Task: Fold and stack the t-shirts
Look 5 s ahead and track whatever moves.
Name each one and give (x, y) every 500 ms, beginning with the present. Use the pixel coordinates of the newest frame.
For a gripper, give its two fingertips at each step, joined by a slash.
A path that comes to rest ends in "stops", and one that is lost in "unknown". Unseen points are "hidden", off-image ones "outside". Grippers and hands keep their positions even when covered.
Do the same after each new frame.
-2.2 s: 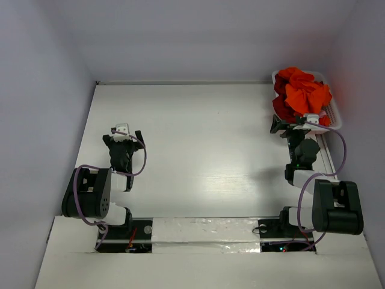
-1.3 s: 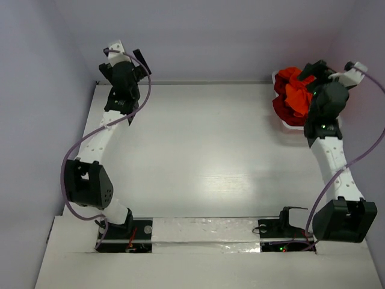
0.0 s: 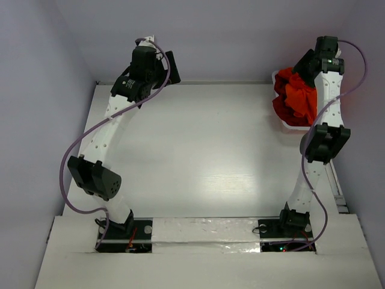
orange t-shirt: (306, 93) (306, 93) (306, 93) (306, 93) (306, 93) (306, 93) (306, 93) (305, 93) (296, 91) (247, 102) (212, 143)
robot's left gripper: (156, 80)/(179, 75) (162, 91)/(185, 87) (161, 97)/(184, 93) (161, 98)/(184, 93) (160, 101)/(184, 97) (159, 102)/(183, 98) (159, 102)/(183, 98) (158, 103)/(182, 99) (159, 111)/(182, 108) (155, 116)/(177, 110) (148, 117)/(171, 108)
robot's right gripper: (294, 74)/(305, 83) (291, 76)/(300, 84) (294, 68)/(302, 76) (296, 67)/(304, 75) (295, 71)/(303, 79) (296, 77)/(301, 81) (294, 77)/(301, 84) (297, 81)/(297, 82) (285, 71)/(285, 71) (251, 45)/(251, 45) (216, 75)/(216, 75)

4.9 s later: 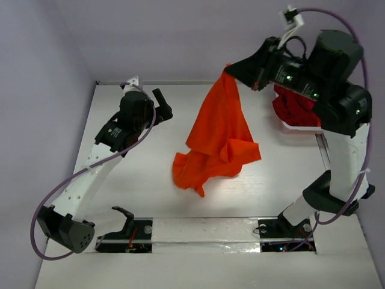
orange t-shirt: (218, 140) (200, 151) (199, 149) (203, 144) (209, 138) (207, 141) (200, 152) (213, 145) (231, 130) (226, 137) (226, 137)
robot's left gripper: (149, 117)/(171, 108) (145, 118)/(167, 108) (149, 129)/(171, 120) (155, 145)/(177, 138) (165, 153)/(188, 148) (172, 159)/(195, 156) (173, 158)/(197, 155) (176, 150)/(200, 146) (177, 153)/(200, 150) (183, 164)/(206, 166) (198, 165)/(214, 168)
robot's right gripper: (226, 66)/(226, 66) (204, 92)/(204, 92) (210, 71)/(210, 71) (215, 70)/(215, 70) (235, 66)/(235, 66) (206, 78)/(206, 78) (179, 105)/(179, 105) (228, 71)/(228, 71) (221, 77)/(234, 79) (231, 68)/(251, 71) (234, 79)/(254, 82)

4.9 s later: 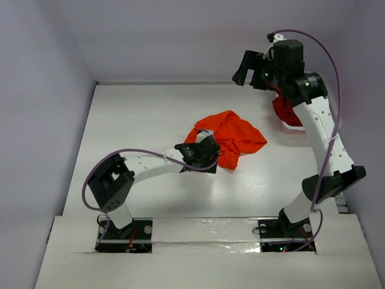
orange t-shirt: (226, 137) (226, 137) (226, 137) (226, 137) (226, 137) (227, 137) (194, 137) (158, 121) (210, 108) (202, 110) (184, 112)
robot's left gripper: (195, 165)/(212, 168) (208, 162)/(222, 163) (205, 163)/(220, 165) (205, 166)/(217, 167) (209, 166)/(211, 167) (207, 163)/(209, 163) (171, 93)/(173, 93) (172, 81)/(174, 80) (202, 57)/(203, 56) (187, 55)/(188, 55) (190, 53)/(190, 53)
robot's right gripper: (233, 77)/(254, 80) (238, 79)/(260, 82) (239, 79)/(260, 82) (239, 79)/(260, 82) (239, 79)/(260, 82) (239, 79)/(260, 82) (237, 80)/(257, 83) (225, 104)/(242, 106) (222, 109)/(240, 110) (223, 105)/(241, 107) (221, 106)/(239, 108)

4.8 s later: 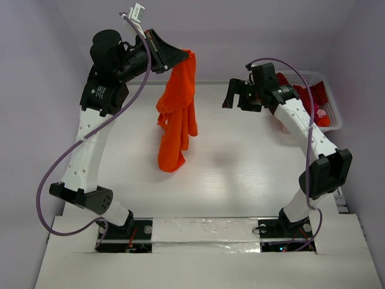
orange t-shirt: (177, 111) (195, 115) (212, 119) (197, 134) (190, 143) stops
robot's left gripper: (187, 53)/(188, 52) (196, 53)/(197, 53) (212, 67)/(213, 67) (162, 103)/(163, 102) (134, 132)/(149, 115) (128, 127)/(143, 110) (118, 111)/(134, 92) (122, 122)/(138, 104) (127, 129)/(143, 112) stops
robot's right gripper: (223, 106)/(241, 108) (212, 113)/(230, 114) (215, 105)/(234, 106) (219, 100)/(239, 102) (219, 101)/(238, 102) (173, 144)/(186, 138) (154, 144)/(166, 139) (156, 149)/(167, 145) (150, 144)/(162, 140) (148, 143)/(159, 139) (151, 143)/(157, 142)

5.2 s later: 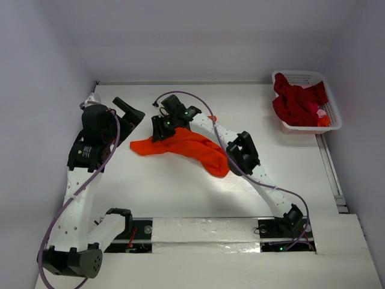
orange t-shirt: (190, 143) (192, 143) (210, 120) (219, 119) (235, 118) (248, 110) (244, 110) (244, 110) (244, 110) (244, 110) (241, 111)
robot's left gripper: (128, 130)/(144, 113) (128, 130)/(144, 113) (138, 142)/(154, 127) (171, 159)/(190, 150) (179, 168)/(199, 163) (195, 172)/(216, 172) (228, 160)/(250, 163) (226, 154)/(247, 158) (237, 145)/(247, 146) (239, 145)/(247, 146) (235, 149)/(237, 149)
robot's right gripper: (153, 142)/(158, 141) (162, 136)/(162, 136) (207, 52)/(207, 52) (215, 62)/(215, 62) (262, 41)/(262, 41) (271, 39)/(271, 39) (269, 41)/(269, 41) (268, 42)/(268, 42) stops

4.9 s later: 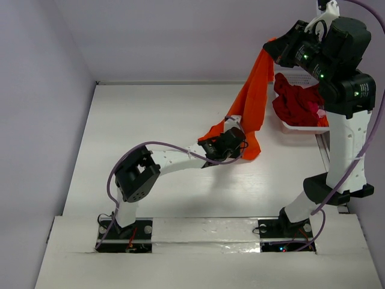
orange t-shirt: (243, 111) (233, 114) (208, 116) (196, 131) (201, 179) (196, 175) (208, 178) (210, 184) (207, 189) (207, 192) (208, 195)
robot's left gripper: (238, 149)/(240, 149) (194, 109)/(195, 108) (158, 88)/(160, 87) (97, 104)/(97, 105) (103, 115)/(103, 116) (143, 116)/(145, 115) (170, 132)/(174, 131) (162, 133)/(184, 128) (162, 134)/(183, 130) (151, 129)/(172, 125) (147, 129)/(167, 125)
robot's right gripper: (265, 43)/(265, 43) (267, 44)/(267, 44) (278, 49)/(278, 49) (318, 104)/(318, 104) (343, 136)/(343, 136) (278, 106)/(278, 106) (254, 112)/(254, 112) (228, 121)/(228, 121) (188, 139)/(188, 139) (155, 174)/(155, 174) (146, 179)/(160, 172)

